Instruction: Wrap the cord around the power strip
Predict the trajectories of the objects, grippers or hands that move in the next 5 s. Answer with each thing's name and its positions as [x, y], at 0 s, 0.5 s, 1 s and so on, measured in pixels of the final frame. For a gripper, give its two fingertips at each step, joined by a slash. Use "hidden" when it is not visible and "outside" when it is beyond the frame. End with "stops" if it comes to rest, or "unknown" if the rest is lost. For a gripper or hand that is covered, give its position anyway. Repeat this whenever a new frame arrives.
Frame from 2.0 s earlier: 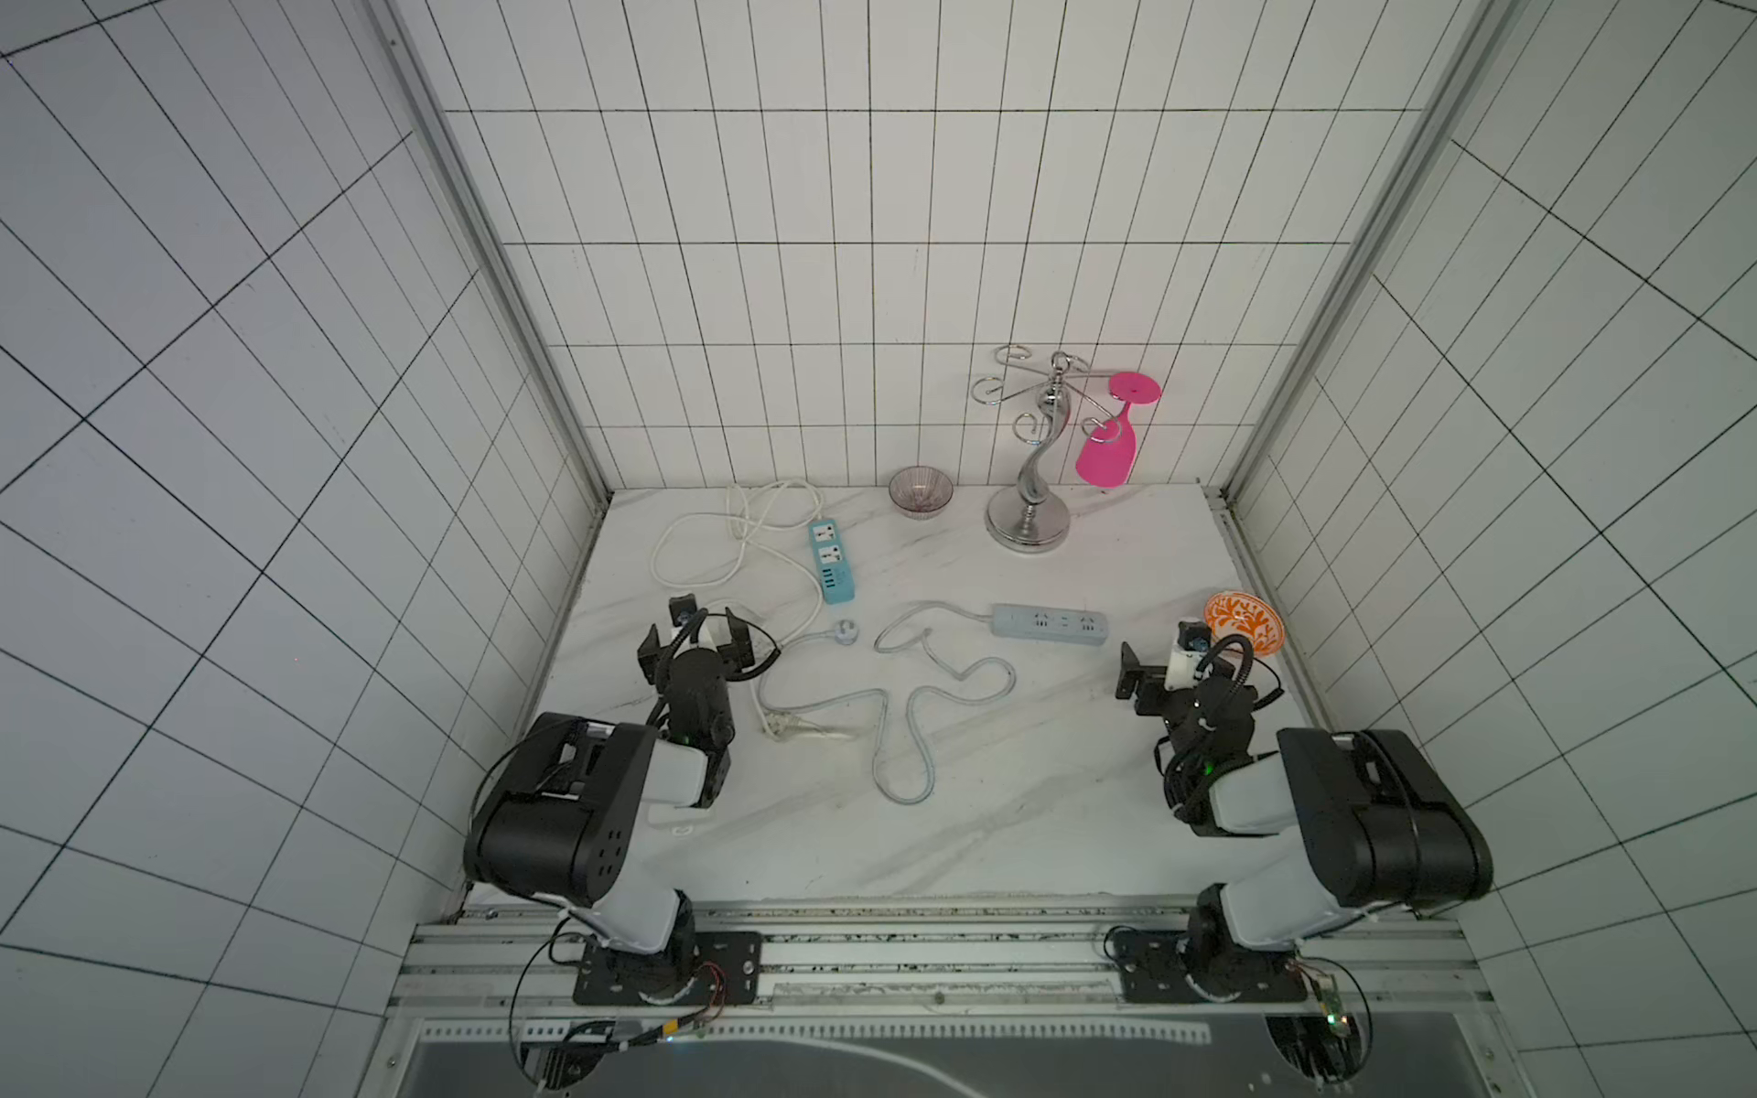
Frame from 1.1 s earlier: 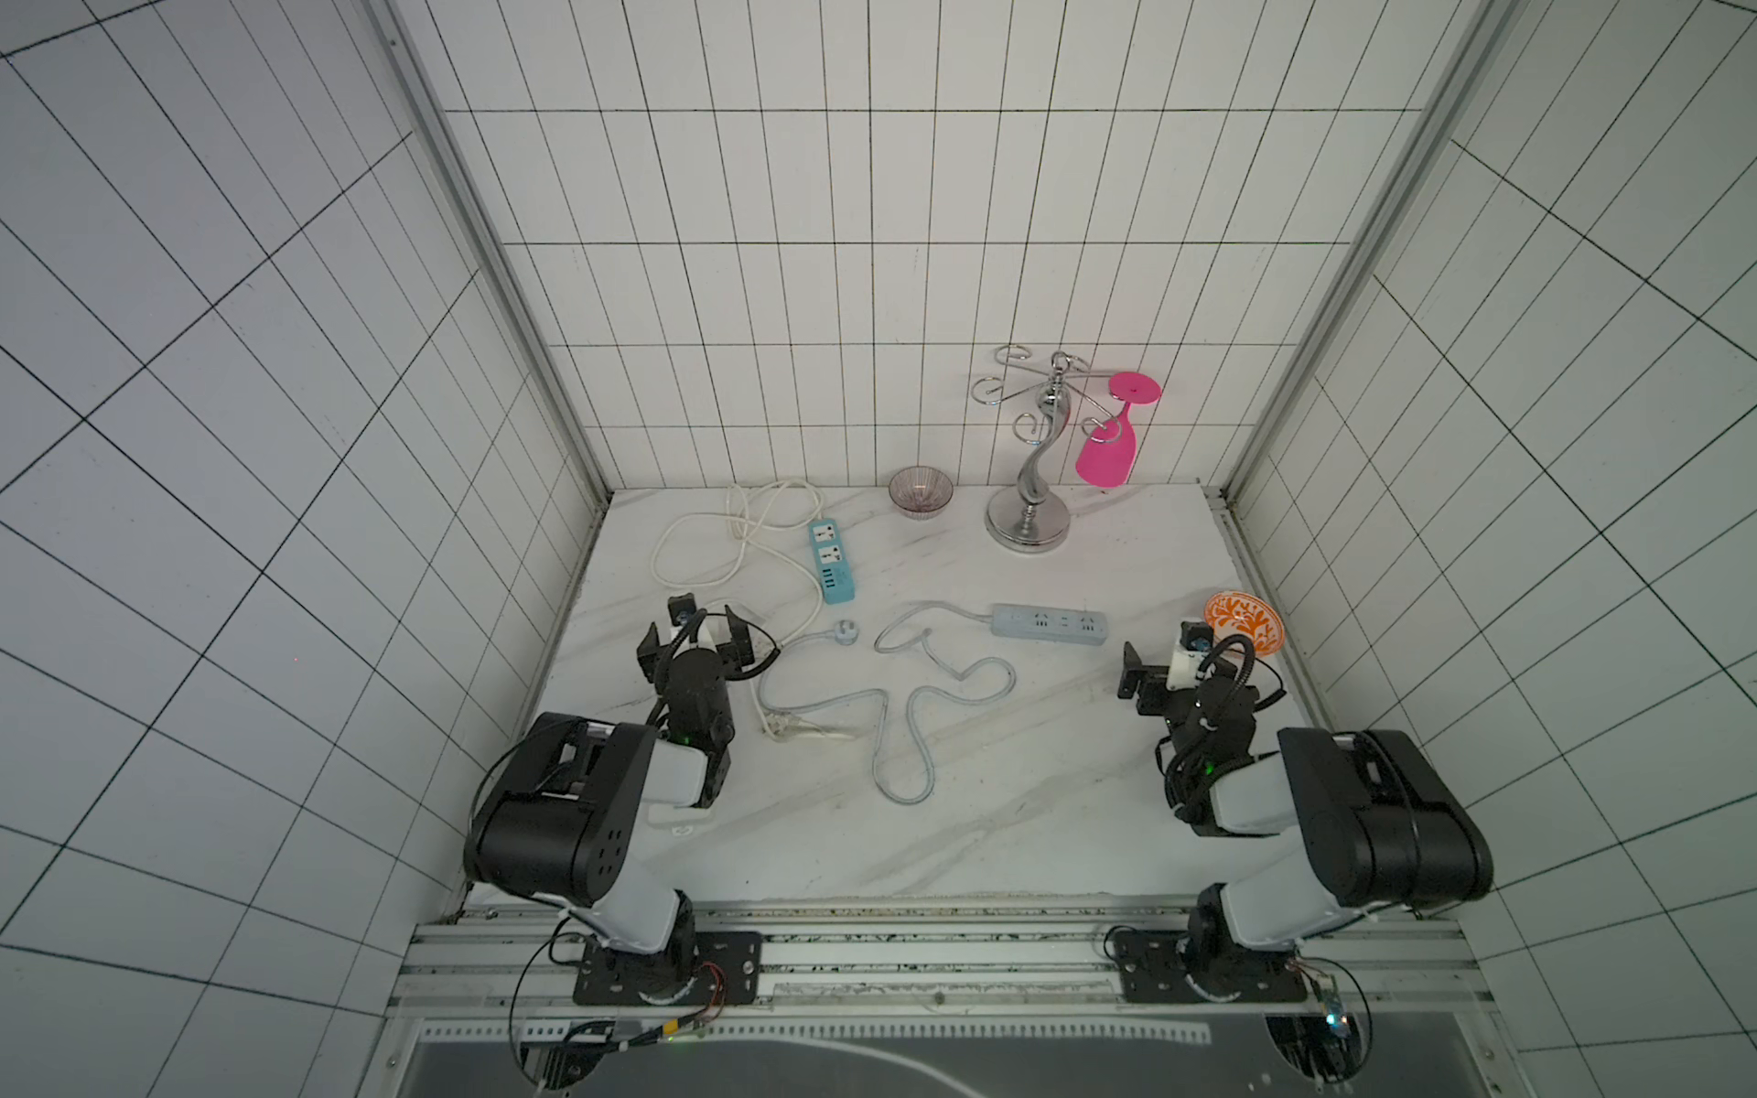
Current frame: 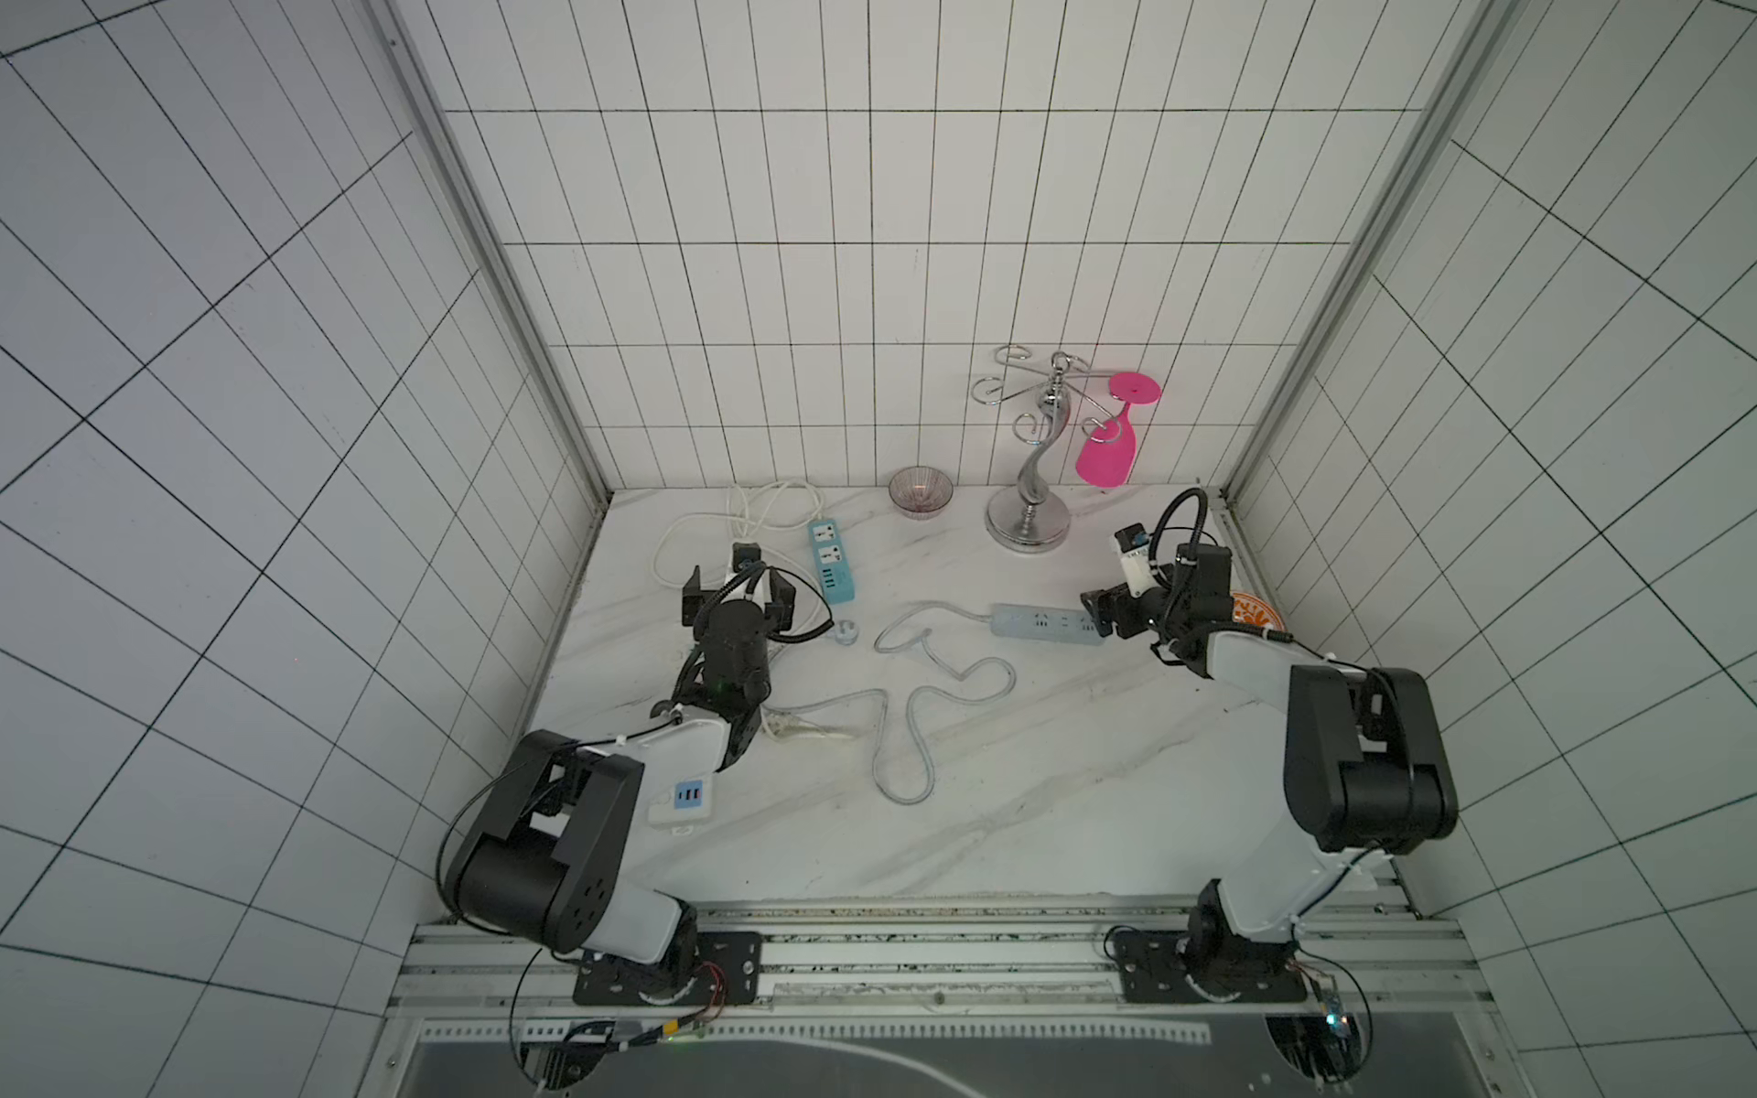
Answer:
pale blue power strip: [1049, 623] [1049, 623] [1049, 623] [1049, 623] [1049, 623] [1040, 628] [1033, 631] [1028, 631] [1027, 629] [1022, 603] [1015, 572]
robot's left gripper: [702, 571]/[770, 573] [734, 564]/[801, 575] [751, 557]/[817, 575] [752, 556]/[817, 576] [752, 556]/[817, 576] [752, 556]/[817, 575] [751, 555]/[817, 574] [752, 556]/[818, 575] [754, 556]/[819, 576] [749, 551]/[817, 570] [706, 548]/[789, 564]
robot's right gripper: [1082, 597]/[1130, 576] [1074, 649]/[1103, 609] [1083, 644]/[1108, 602] [1077, 643]/[1097, 606] [1074, 652]/[1090, 616] [1067, 654]/[1080, 623] [1057, 660]/[1067, 629] [1048, 662]/[1056, 635] [1047, 660]/[1055, 640] [1038, 654]/[1047, 634] [1016, 603]/[1034, 580]

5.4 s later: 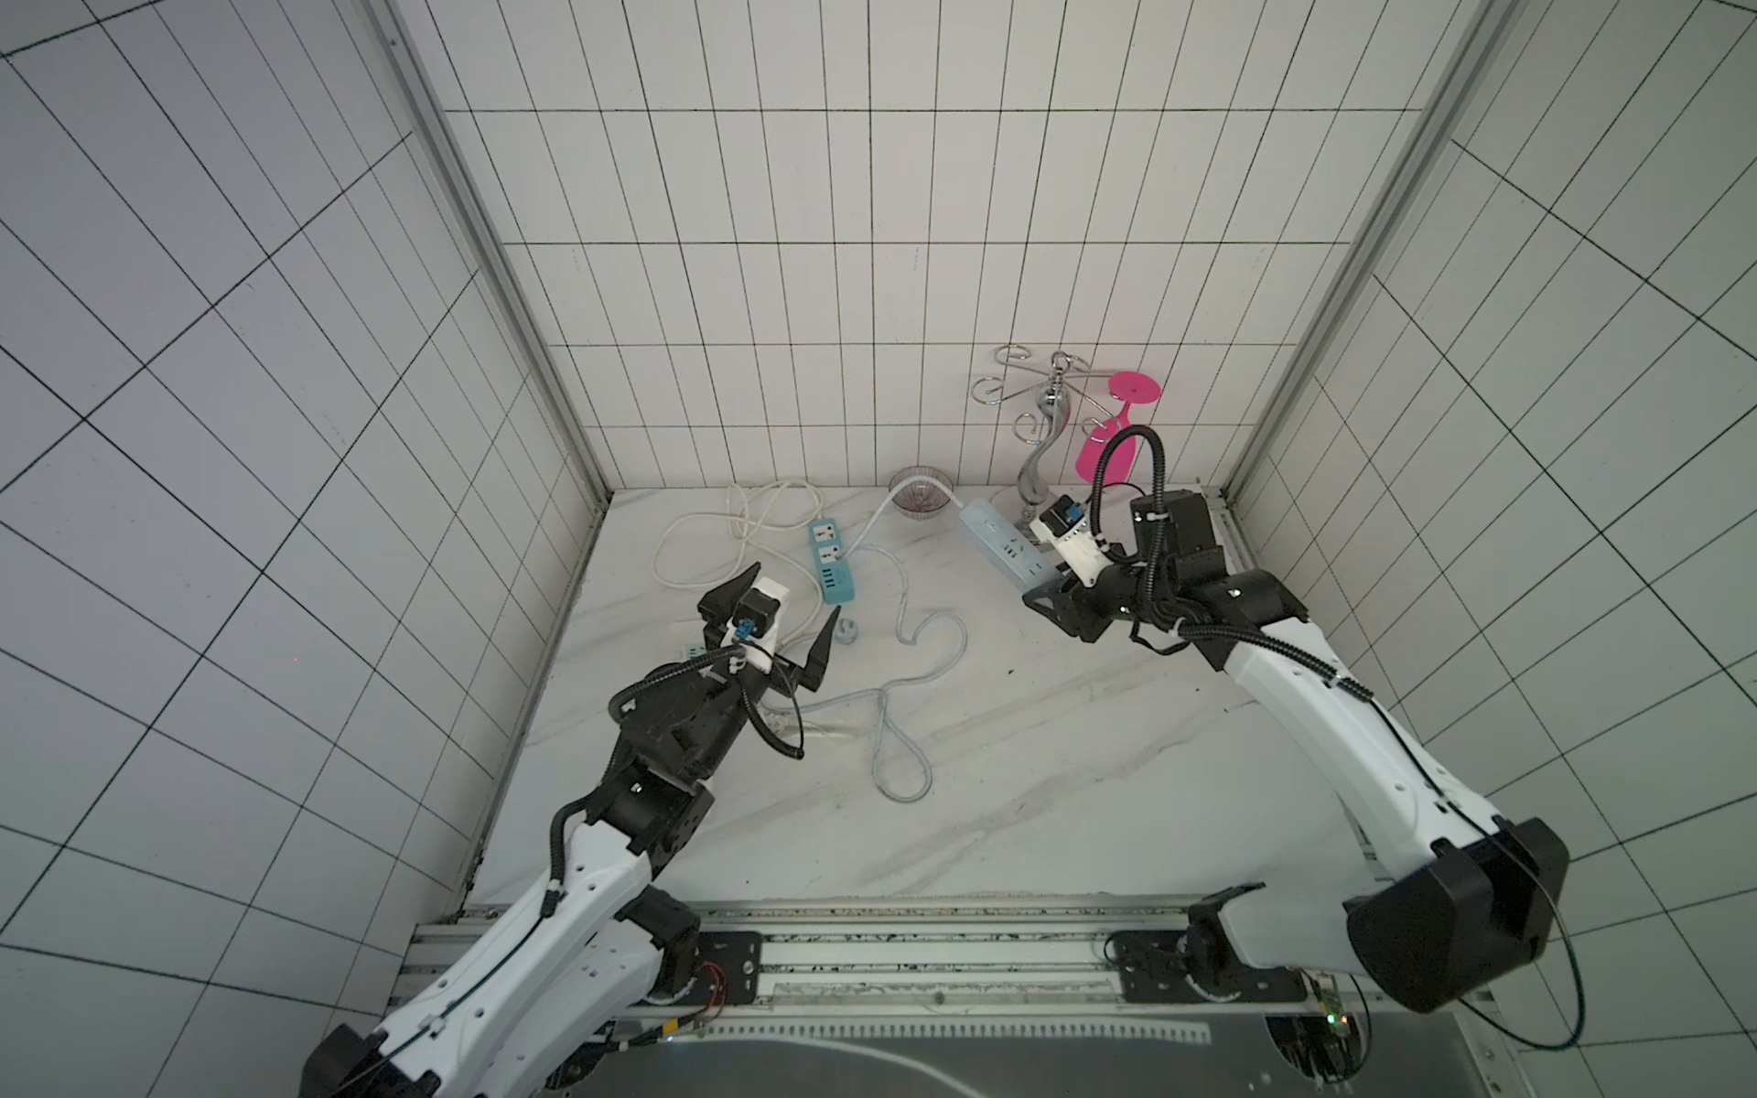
pale blue power strip: [1010, 546] [1028, 531] [1037, 519] [1039, 510] [1040, 504] [1040, 500] [1046, 490] [1052, 489] [1038, 521] [1012, 544] [993, 541]
pale blue cord with plug: [881, 648] [887, 632] [892, 621] [897, 614] [902, 609] [905, 607] [910, 605] [897, 604] [865, 602] stops
robot's left gripper: [761, 569]/[835, 608] [834, 599]/[887, 654] [866, 603]/[908, 649] [902, 614]/[935, 660] [922, 614]/[949, 651] [947, 613]/[967, 642] [959, 638]/[961, 641] [909, 654]/[911, 656] [849, 614]/[851, 617] [803, 518]/[806, 520] [853, 588]/[855, 591]
robot's right gripper: [1025, 598]/[1045, 578] [1045, 579]/[1063, 560] [1053, 581]/[1066, 561] [1054, 568]/[1066, 549] [1052, 563]/[1062, 542] [1050, 562]/[1058, 541] [1047, 560]/[1056, 540] [1058, 524]/[1081, 508] [1051, 567]/[1078, 545] [1024, 608]/[1045, 581] [993, 599]/[1014, 576]

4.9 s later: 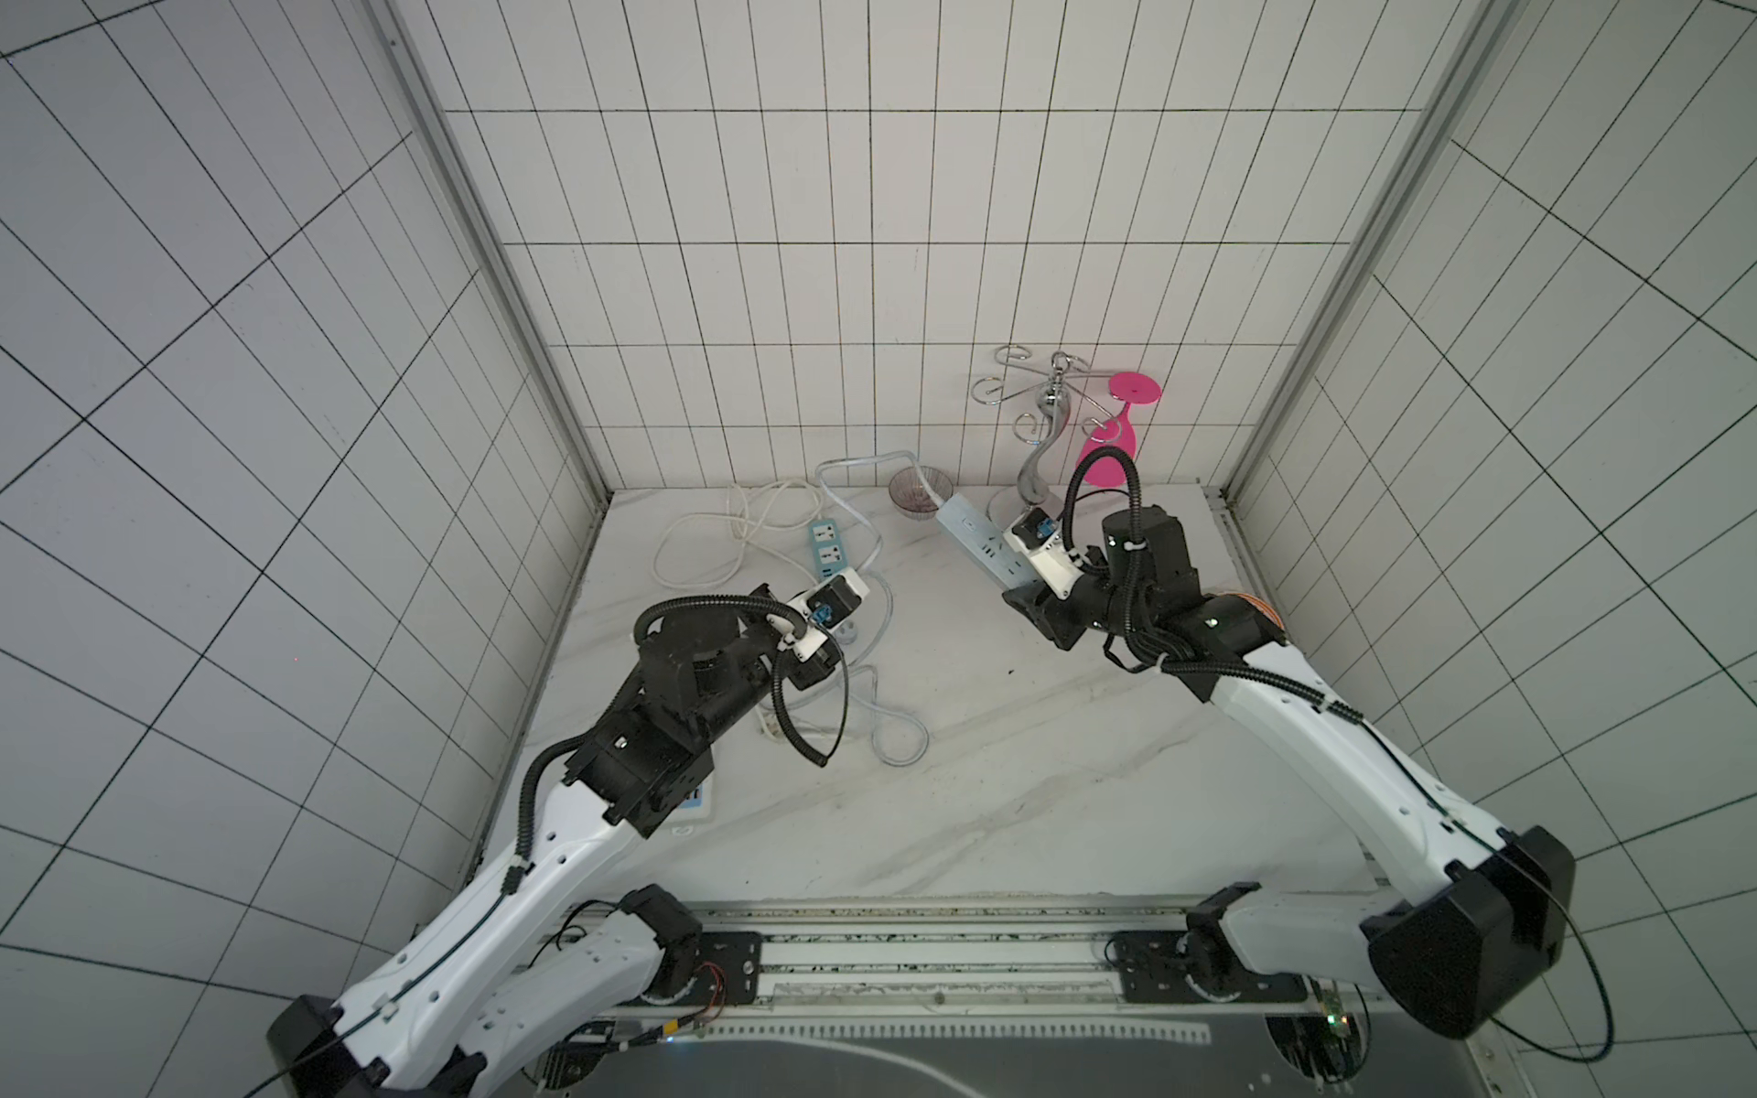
pale blue power strip: [991, 549] [1001, 508] [1011, 467] [1021, 425] [1023, 460] [1025, 494] [1010, 513] [924, 504] [868, 531] [887, 535] [934, 508]
pale blue cord with plug: [854, 604] [873, 597] [892, 591] [912, 585] [902, 596] [892, 608] [880, 608] [856, 584] [823, 574] [815, 546] [839, 530]
robot's left gripper: [846, 583]/[848, 585] [908, 634]/[910, 638] [921, 664]/[922, 668] [919, 666]/[920, 670] [944, 663]/[945, 667] [929, 634]/[930, 638] [903, 556]/[904, 560] [870, 499]/[871, 501] [801, 439]/[804, 441] [710, 409]/[713, 411] [766, 482]/[768, 484]
robot's right gripper: [1002, 597]/[1023, 572] [970, 579]/[988, 556] [1017, 482]/[1028, 455] [1022, 479]/[1032, 452] [1026, 480]/[1029, 448] [1056, 549]/[1047, 501] [1026, 570]/[1002, 527] [974, 564]/[950, 541] [903, 584]/[884, 573] [913, 587]/[893, 574] [982, 562]/[961, 538]

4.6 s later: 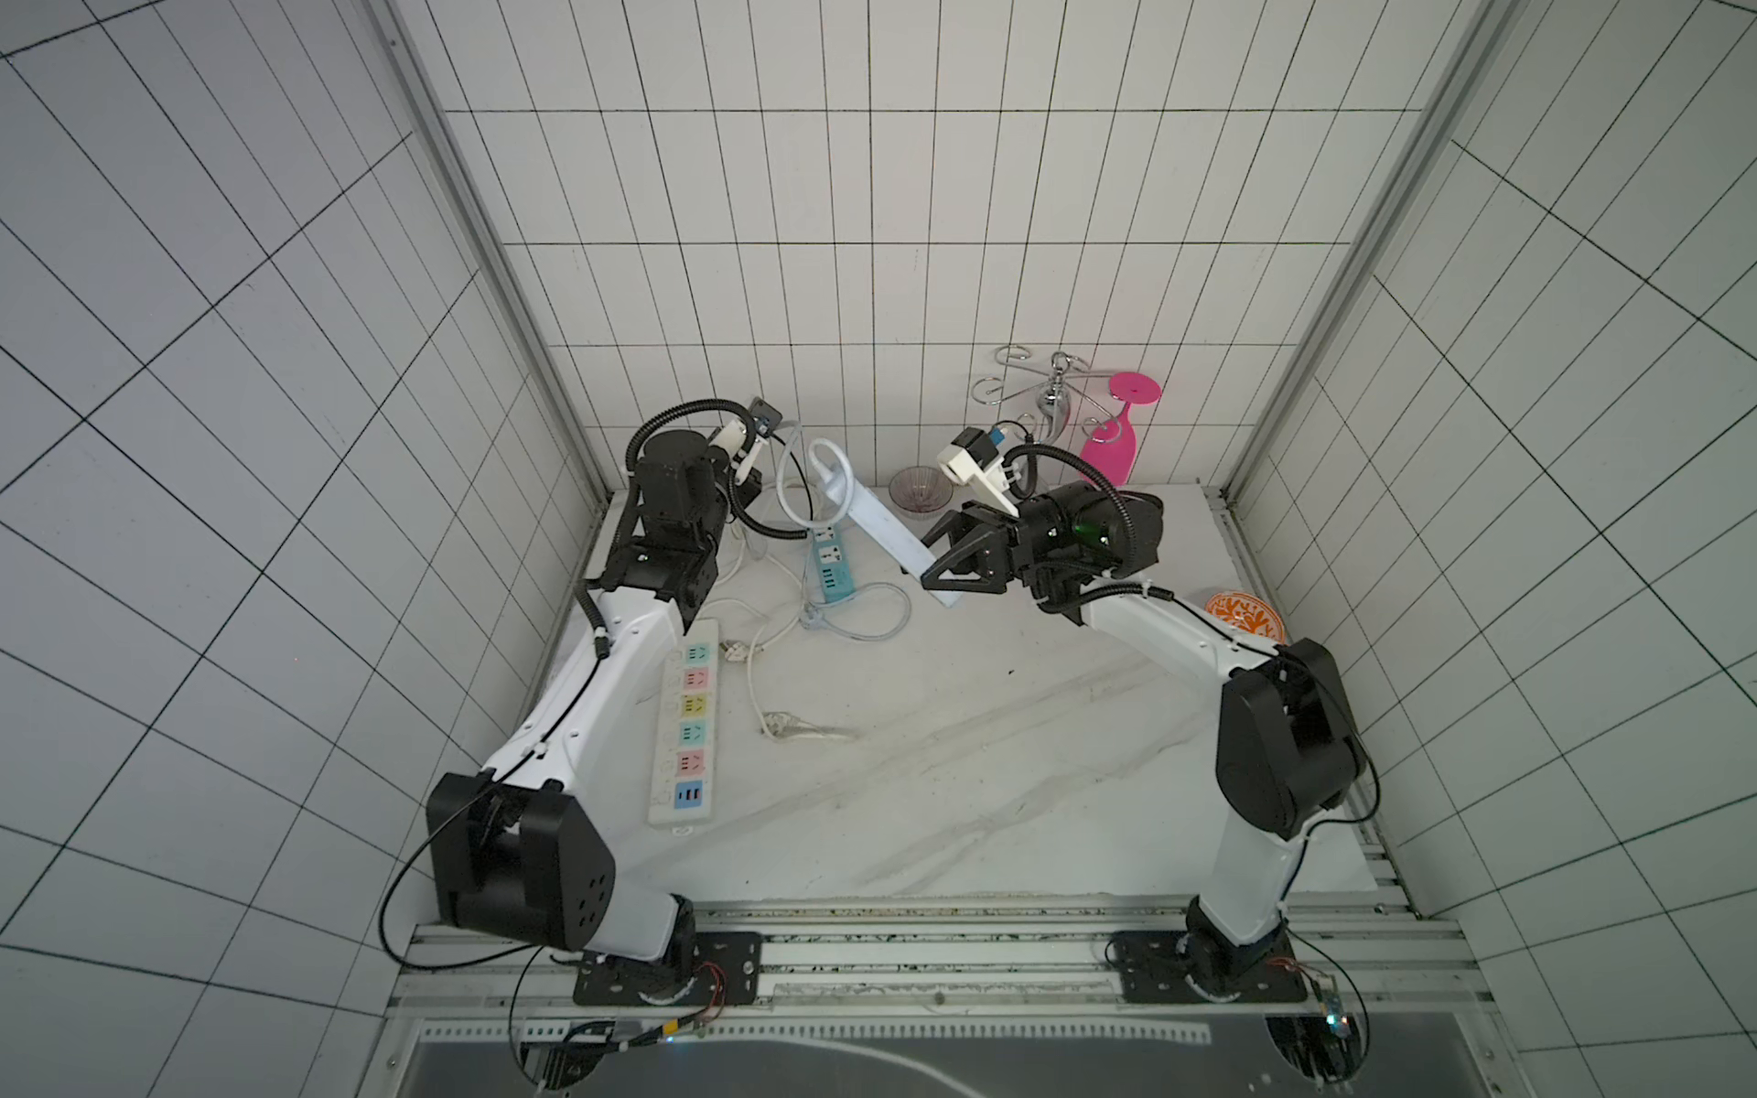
pale blue power strip: [892, 535] [945, 501] [999, 433] [955, 400] [893, 449] [833, 517] [773, 585] [784, 639] [836, 626] [894, 572] [952, 528]
pale blue cord with plug: [815, 541] [845, 527] [884, 496] [881, 493] [852, 512] [819, 535] [786, 558] [767, 572] [780, 572] [803, 559] [817, 541]
robot's left gripper: [720, 436]/[723, 437] [773, 486]/[775, 489] [807, 517]/[809, 520] [837, 540]/[838, 543] [870, 548]/[871, 552] [828, 481]/[829, 483] [792, 433]/[795, 435] [723, 418]/[726, 419] [696, 432]/[699, 433] [682, 439]/[685, 440] [676, 458]/[679, 459]
robot's right gripper: [925, 580]/[905, 566] [982, 559]/[961, 536] [1030, 479]/[1017, 462] [995, 444]/[980, 420] [962, 476]/[940, 446] [895, 563]/[864, 531] [822, 634]/[794, 617] [821, 688]/[805, 686] [857, 660]/[846, 663] [906, 618]/[895, 621] [973, 564]/[962, 564]

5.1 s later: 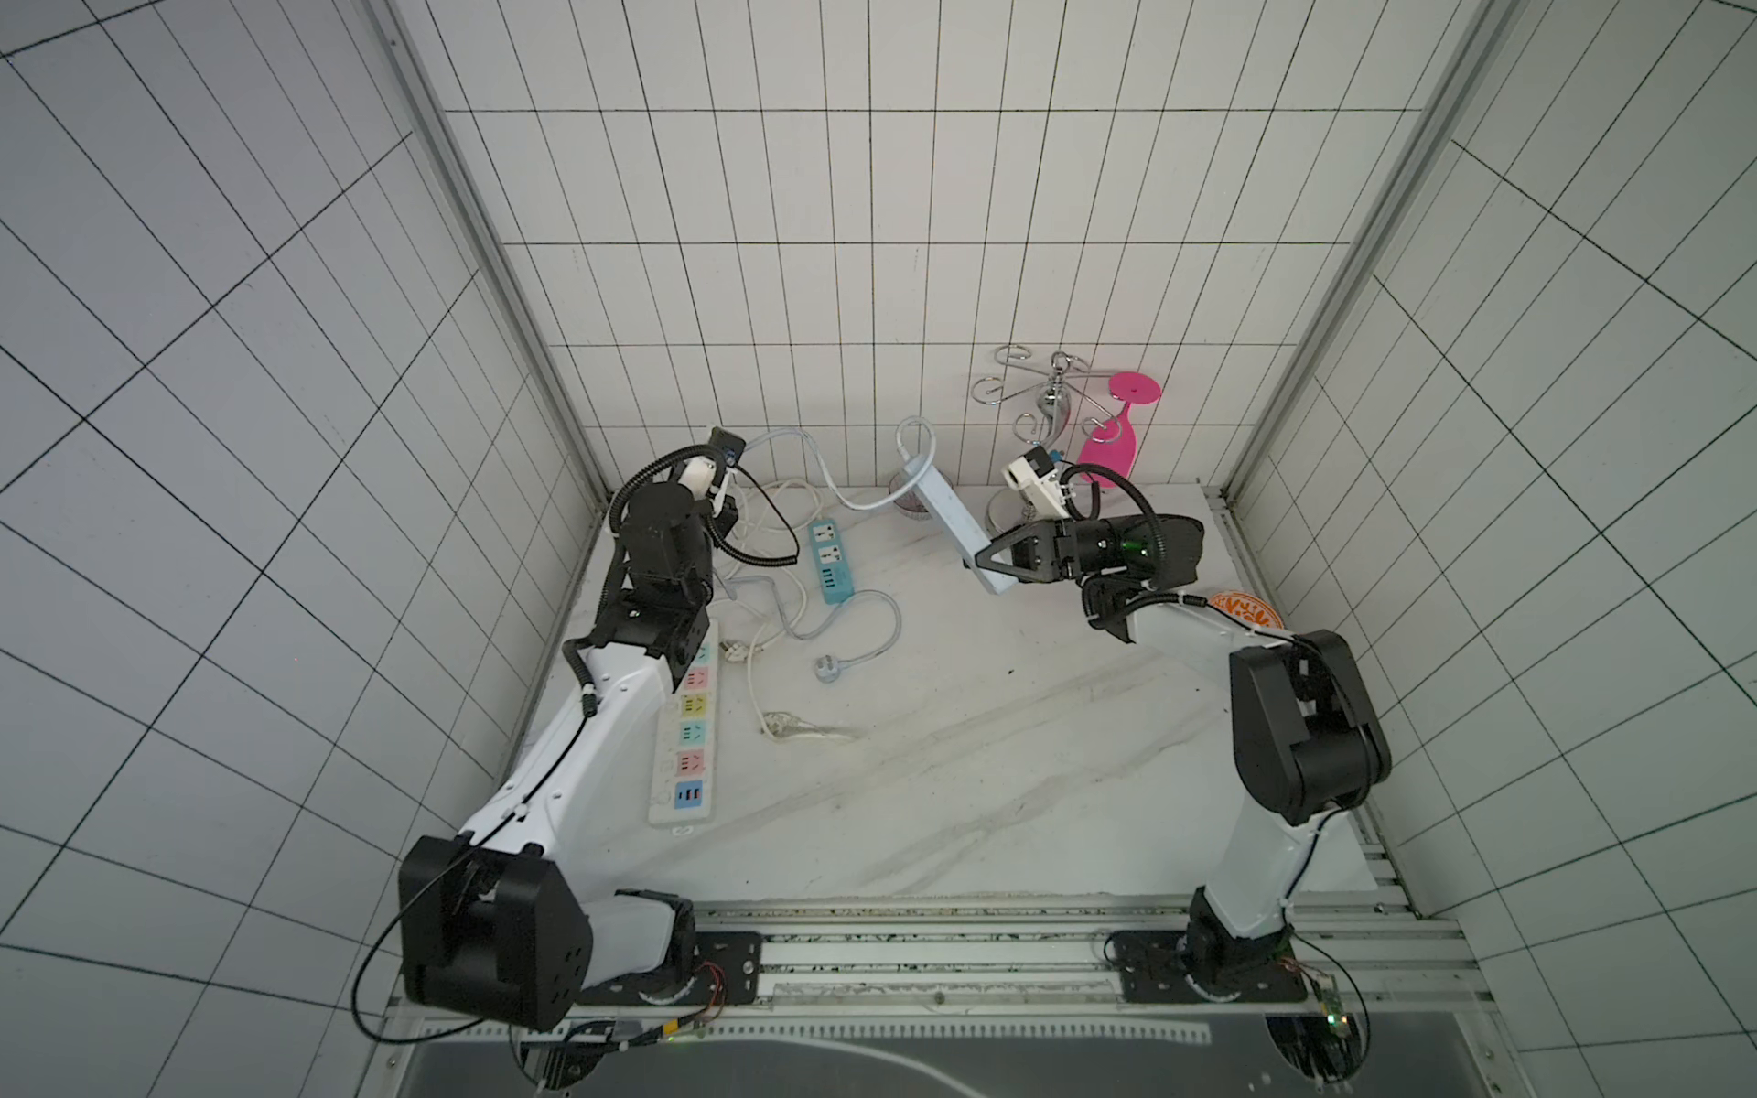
pale blue power strip: [961, 524] [961, 492] [961, 446] [920, 440] [909, 452] [851, 521] [764, 635] [773, 709] [825, 696] [872, 656] [899, 625]
pale blue cord with plug: [818, 538] [844, 527] [873, 503] [871, 501] [863, 517] [839, 559] [776, 599] [771, 609] [797, 608] [819, 597] [833, 586]
robot's left gripper: [680, 465]/[683, 466] [743, 489]/[746, 491] [816, 535]/[818, 538] [850, 556]/[852, 559] [846, 549]/[848, 552] [850, 527]/[852, 530] [827, 491]/[829, 494] [774, 481]/[777, 483] [735, 468]/[737, 470] [735, 466]/[738, 468] [748, 458]/[751, 460]
robot's right gripper: [978, 561]/[967, 561] [979, 549]/[969, 551] [981, 491]/[968, 486] [946, 488]/[926, 468] [955, 512]/[929, 480] [905, 583]/[870, 550] [824, 687]/[790, 669] [816, 749]/[797, 748] [870, 739]/[855, 741] [889, 691]/[882, 700] [928, 642]/[922, 652]

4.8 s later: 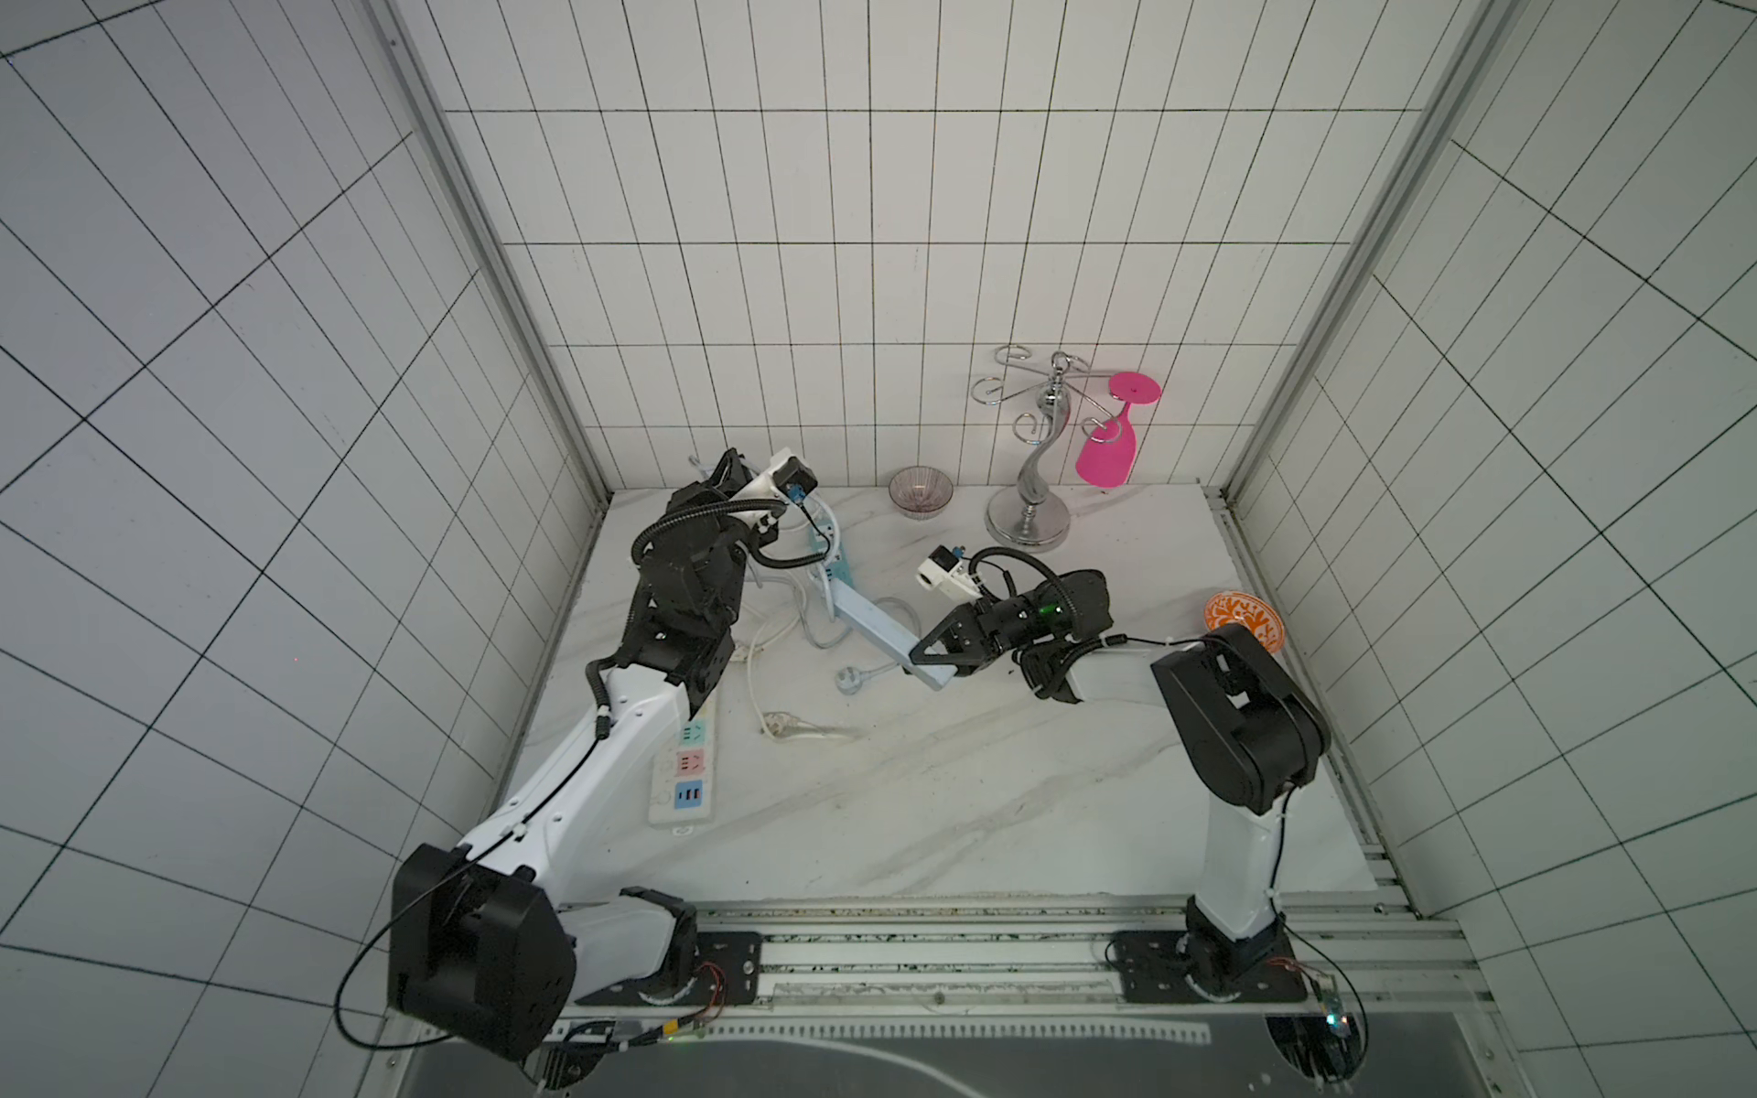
pale blue power strip: [892, 634] [912, 608] [931, 581] [938, 579] [936, 593] [910, 618] [884, 642] [916, 587] [950, 517] [966, 495] [979, 484]
pale blue cord with plug: [826, 587] [847, 582] [867, 576] [876, 571] [876, 565] [863, 578] [851, 590] [873, 579] [885, 551] [895, 533] [908, 524]
robot's left gripper: [735, 456]/[738, 458] [799, 481]/[801, 483] [847, 457]/[848, 460] [833, 423]/[835, 425] [817, 424]/[819, 426] [797, 428]/[799, 430] [809, 433]/[812, 435] [825, 466]/[827, 468] [859, 482]/[861, 484] [884, 520]/[887, 523] [915, 535]/[922, 543]
robot's right gripper: [914, 658]/[907, 667] [963, 599]/[956, 610] [959, 596]/[952, 608] [951, 609]/[943, 619] [950, 619]/[942, 629] [949, 623]/[940, 632] [903, 669]/[897, 679] [934, 605]/[928, 617] [954, 544]/[946, 554] [994, 518]/[980, 516] [991, 547]/[971, 528]

